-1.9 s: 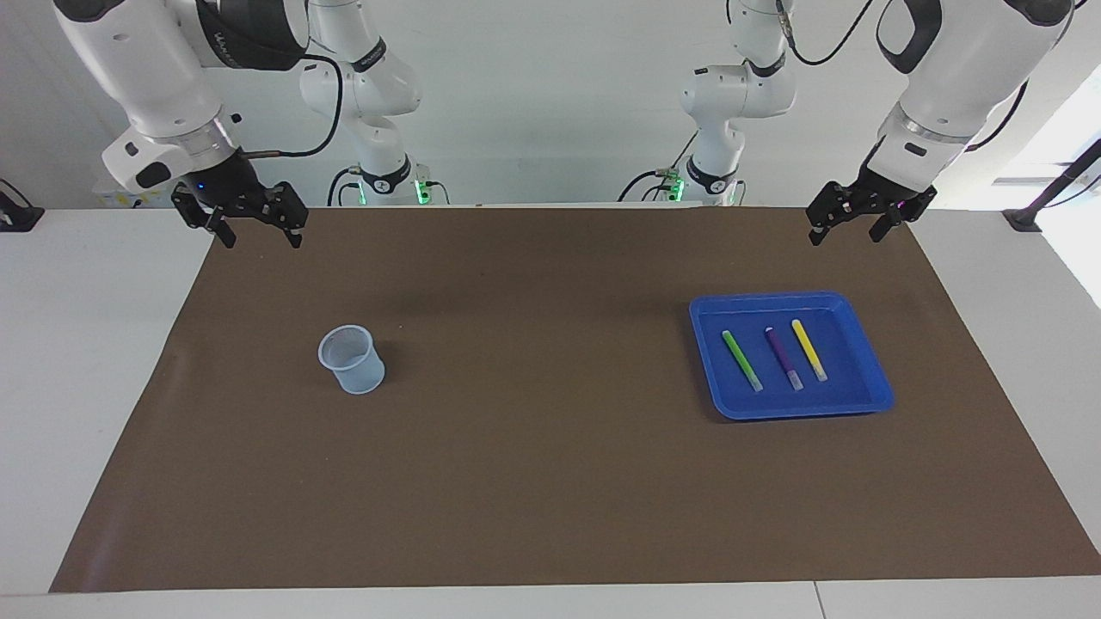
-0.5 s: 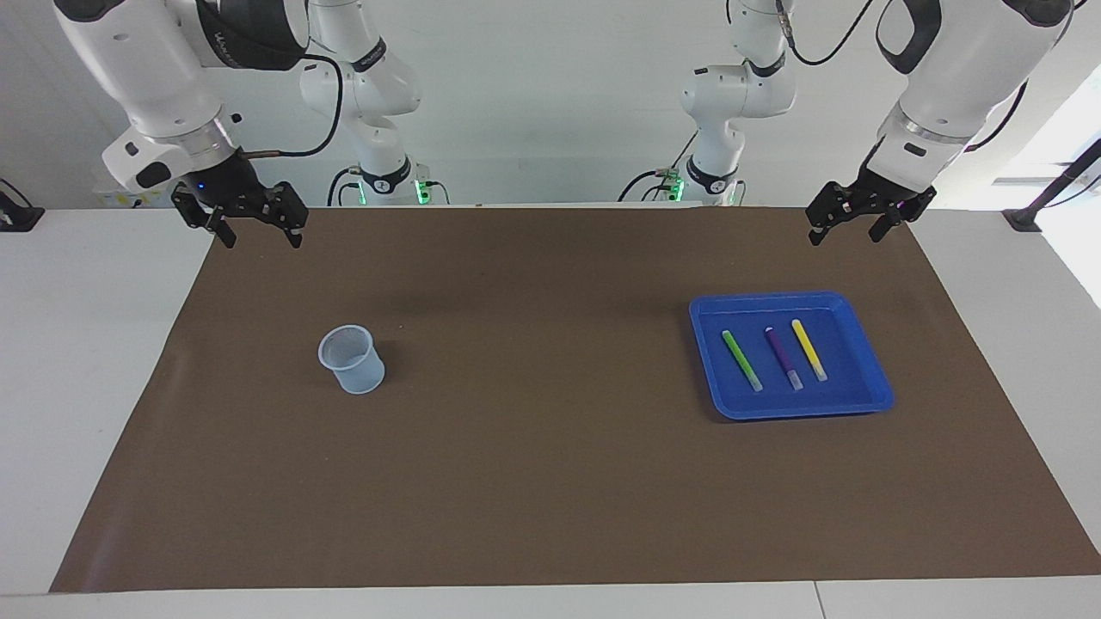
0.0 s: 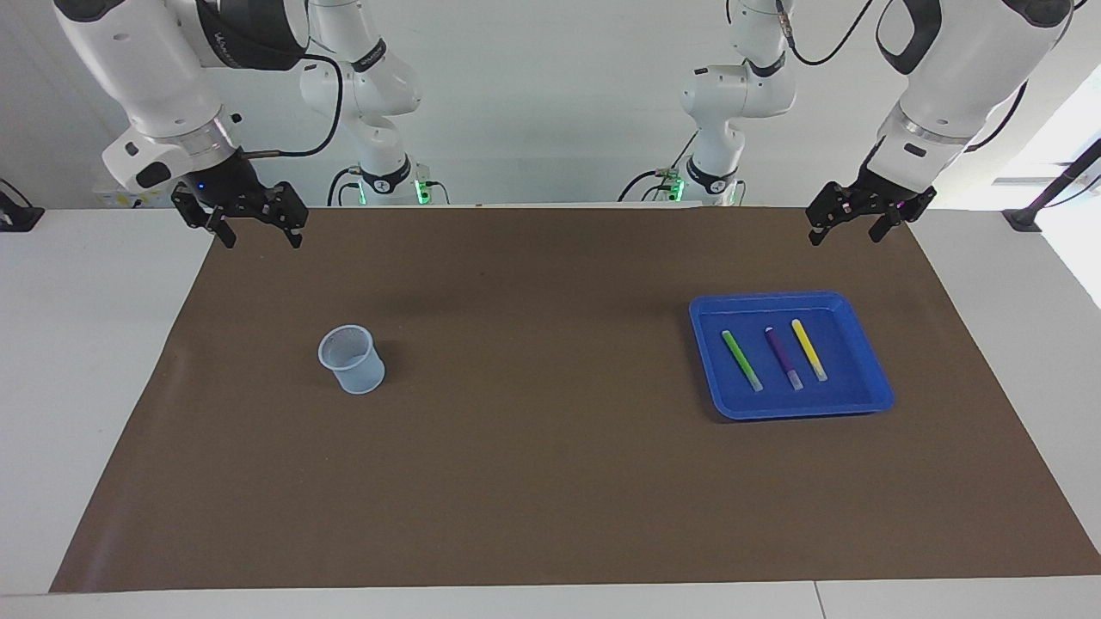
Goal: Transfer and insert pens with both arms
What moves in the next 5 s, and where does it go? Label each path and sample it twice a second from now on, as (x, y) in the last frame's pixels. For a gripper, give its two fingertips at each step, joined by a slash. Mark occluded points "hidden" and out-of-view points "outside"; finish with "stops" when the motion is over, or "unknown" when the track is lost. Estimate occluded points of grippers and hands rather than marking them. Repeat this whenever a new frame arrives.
yellow pen: (809, 349) (809, 349) (809, 349) (809, 349) (809, 349) (809, 349) (809, 349) (811, 349) (817, 348) (806, 332) (755, 300)
robot's left gripper: (817, 240)/(873, 236) (817, 240)/(872, 236) (818, 256)/(870, 252) (815, 305)/(860, 300) (803, 354)/(841, 351) (802, 357)/(837, 355) (805, 359)/(831, 356) (813, 359)/(820, 358) (814, 360)/(822, 359) (819, 344)/(826, 342) (754, 315)/(759, 309)

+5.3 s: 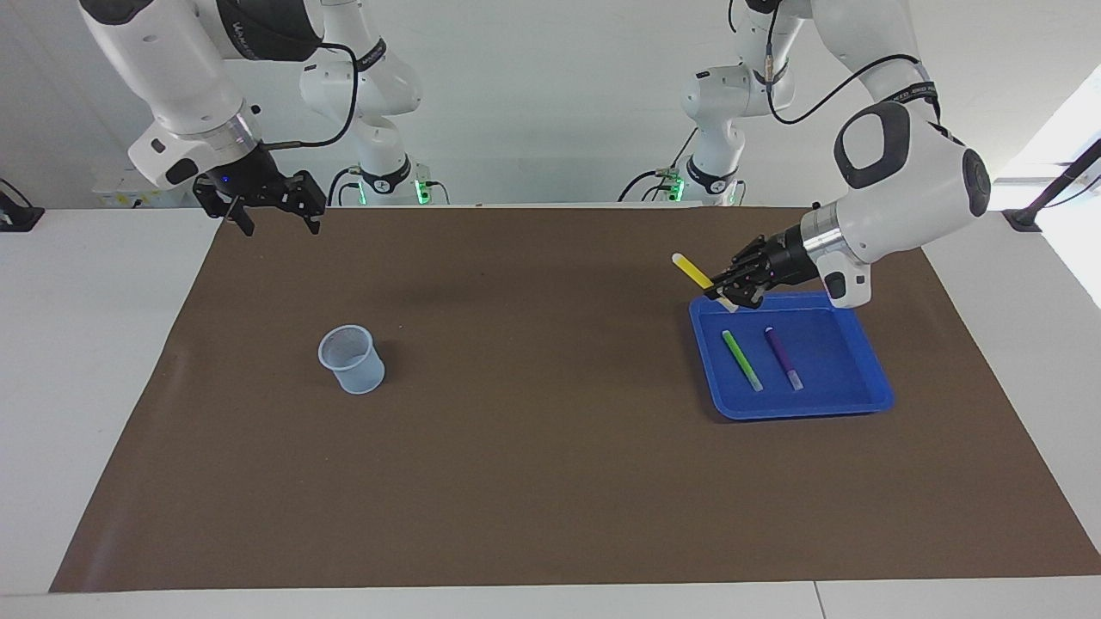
yellow pen: (705, 282) (603, 261) (534, 257) (503, 242) (499, 239) (499, 239) (499, 239) (500, 239) (501, 239) (449, 244) (376, 252)
robot's left gripper: (709, 295)/(711, 288) (610, 275)/(610, 267) (541, 271)/(540, 262) (502, 252)/(501, 243) (502, 251)/(501, 242) (502, 251)/(501, 242) (502, 251)/(501, 242) (504, 251)/(502, 242) (506, 253)/(503, 240) (536, 278)/(522, 231) (590, 306)/(574, 260)
robot's right gripper: (253, 230)/(314, 228) (290, 224)/(343, 213) (359, 215)/(405, 193) (428, 223)/(472, 202) (451, 227)/(488, 210) (459, 226)/(488, 213) (468, 226)/(489, 216) (479, 228)/(491, 223) (480, 228)/(488, 224) (458, 232)/(467, 228) (357, 241)/(367, 237)

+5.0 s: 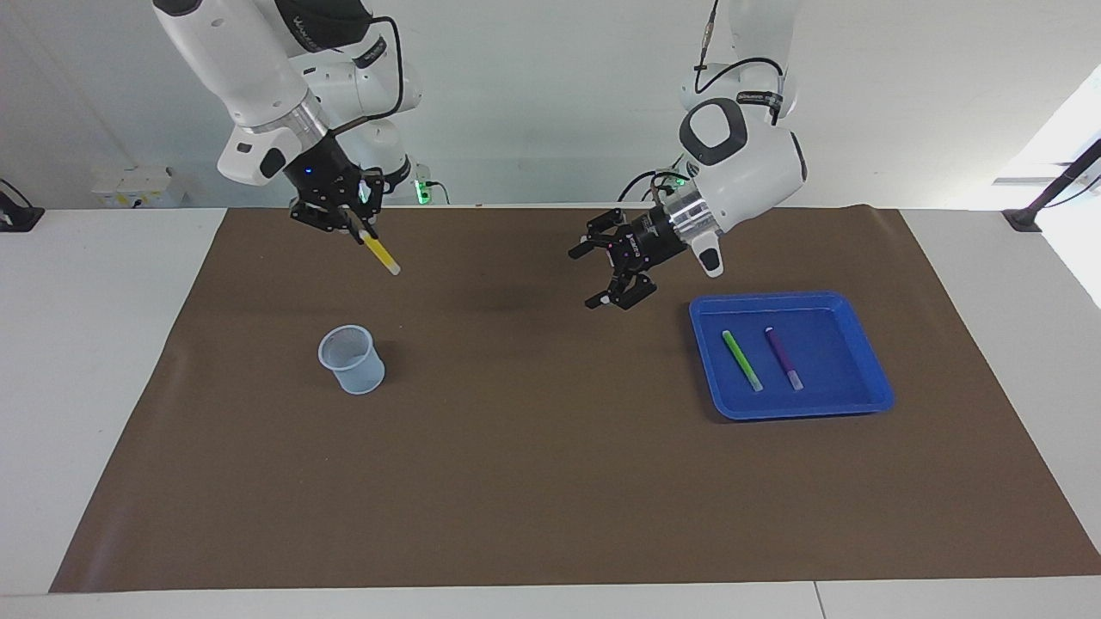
yellow pen: (379, 251) (324, 285) (330, 321) (340, 323) (348, 346) stops
purple pen: (783, 358) (783, 358) (783, 358) (783, 358) (783, 358) (783, 358) (781, 358) (778, 358) (782, 354) (773, 334) (704, 298)
robot's left gripper: (589, 305)/(572, 259) (641, 321)/(637, 282) (721, 331)/(732, 301) (778, 339)/(814, 325) (765, 363)/(808, 357) (762, 365)/(802, 363) (765, 366)/(797, 365) (776, 367)/(784, 367) (780, 366)/(788, 366) (781, 344)/(789, 342) (703, 311)/(707, 305)
robot's right gripper: (361, 240)/(372, 236) (313, 279)/(323, 275) (320, 320)/(330, 316) (331, 319)/(341, 315) (316, 321)/(350, 309) (372, 310)/(422, 287) (465, 271)/(510, 259) (491, 263)/(536, 253) (492, 263)/(537, 253) (499, 262)/(543, 251) (502, 260)/(546, 249)

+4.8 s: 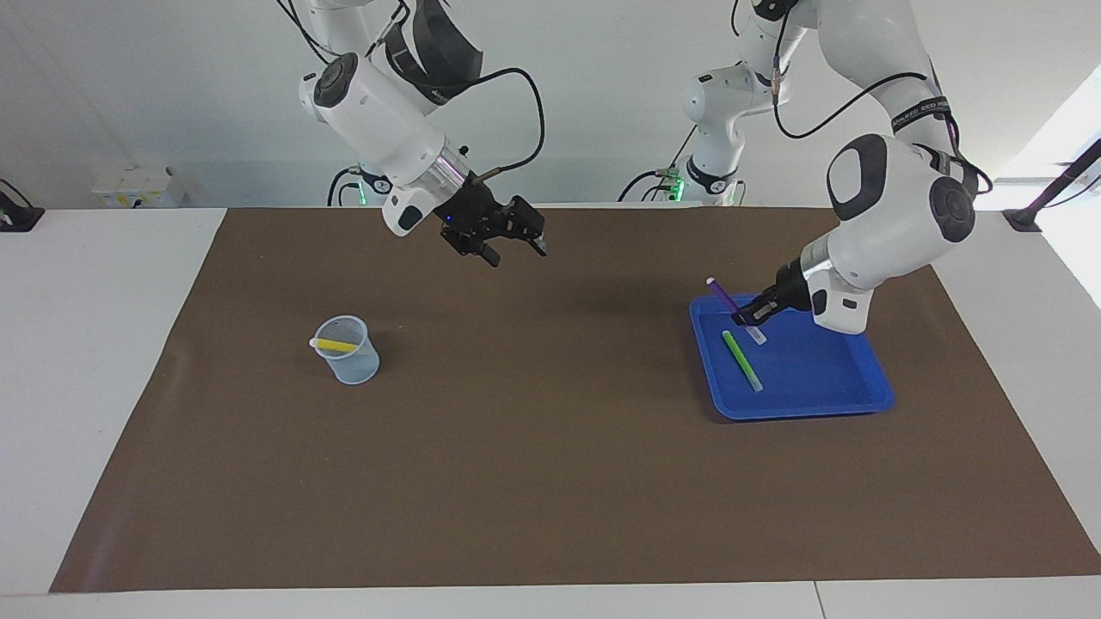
purple pen: (736, 309) (634, 272) (568, 260) (566, 261) (566, 261) (566, 261) (562, 263) (471, 256) (340, 263) (323, 299) (328, 319)
robot's left gripper: (736, 320)/(741, 316) (636, 282)/(638, 275) (569, 270)/(569, 262) (568, 273)/(567, 265) (568, 273)/(567, 265) (568, 274)/(567, 265) (570, 276)/(569, 265) (620, 305)/(612, 261) (692, 328)/(689, 288) (731, 335)/(747, 307) (734, 350)/(770, 337)
robot's right gripper: (499, 262)/(544, 251) (505, 261)/(549, 250) (531, 258)/(574, 242) (540, 256)/(584, 239) (537, 259)/(568, 246) (547, 259)/(563, 252) (549, 260)/(557, 256) (470, 254)/(479, 251) (310, 255)/(321, 250) (311, 297)/(322, 292) (315, 317)/(326, 313)

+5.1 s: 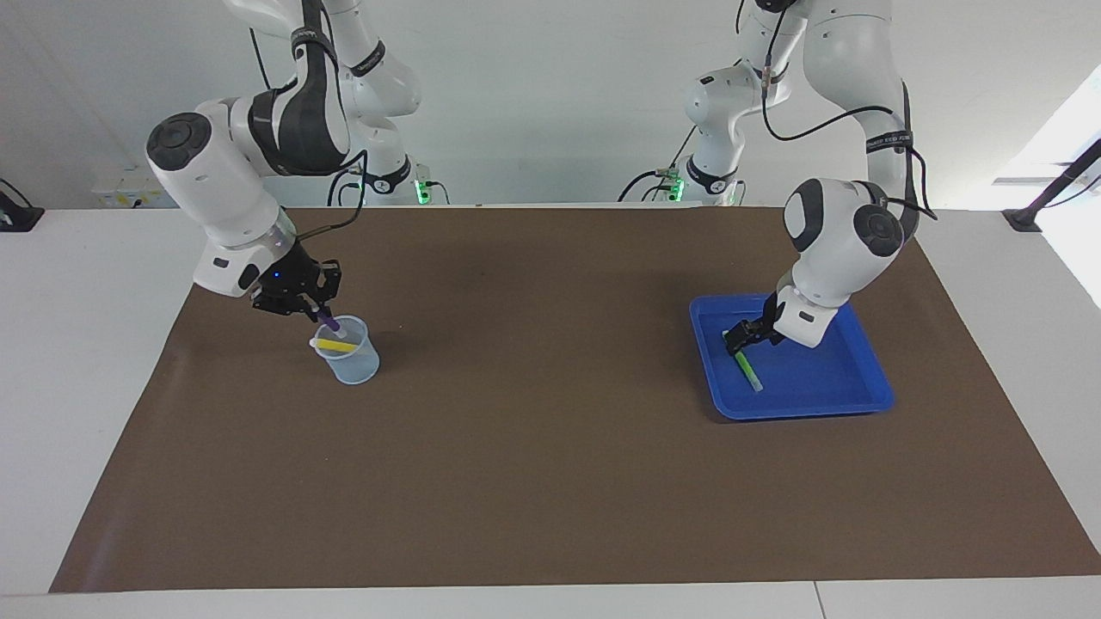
purple pen: (329, 322) (340, 336) stops
green pen: (741, 361) (741, 361) (740, 361) (739, 362) (747, 356) (737, 332) (690, 301) (622, 268) (593, 268) stops
robot's left gripper: (732, 354)/(770, 344) (718, 364)/(753, 361) (721, 366)/(748, 364) (731, 367)/(741, 366) (746, 364)/(754, 364) (749, 335)/(756, 333) (686, 308)/(688, 302) (620, 277)/(620, 269) (591, 278)/(590, 269) stops
robot's right gripper: (317, 317)/(327, 313) (315, 319)/(331, 313) (320, 317)/(370, 293) (406, 292)/(449, 267) (465, 271)/(505, 252) (521, 260)/(563, 242) (538, 253)/(581, 237) (539, 249)/(580, 237) (552, 248)/(593, 235) (538, 259)/(580, 244) (540, 271)/(581, 257)

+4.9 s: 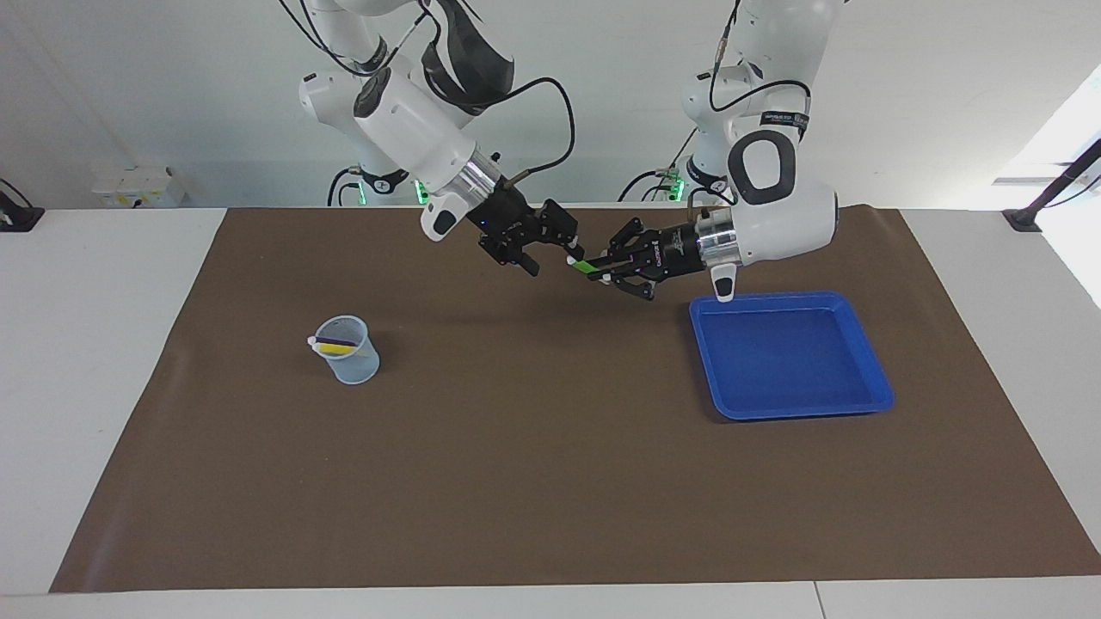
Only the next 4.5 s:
green pen: (590, 270) (590, 270) (590, 272) (590, 272) (590, 272) (590, 272) (575, 277) (420, 274) (359, 305) (344, 328)
robot's left gripper: (589, 278)/(588, 269) (589, 279)/(588, 270) (591, 281)/(590, 272) (590, 281)/(588, 272) (590, 281)/(588, 272) (590, 281)/(589, 273) (596, 290)/(591, 267) (628, 307)/(621, 262) (648, 322)/(642, 278) (669, 330)/(664, 289)
robot's right gripper: (539, 271)/(580, 257) (549, 271)/(582, 259) (560, 266)/(588, 256) (565, 266)/(584, 259) (565, 272)/(584, 265) (572, 275)/(581, 272) (557, 277)/(566, 274) (396, 276)/(407, 271) (333, 305)/(343, 300) (338, 331)/(347, 325)

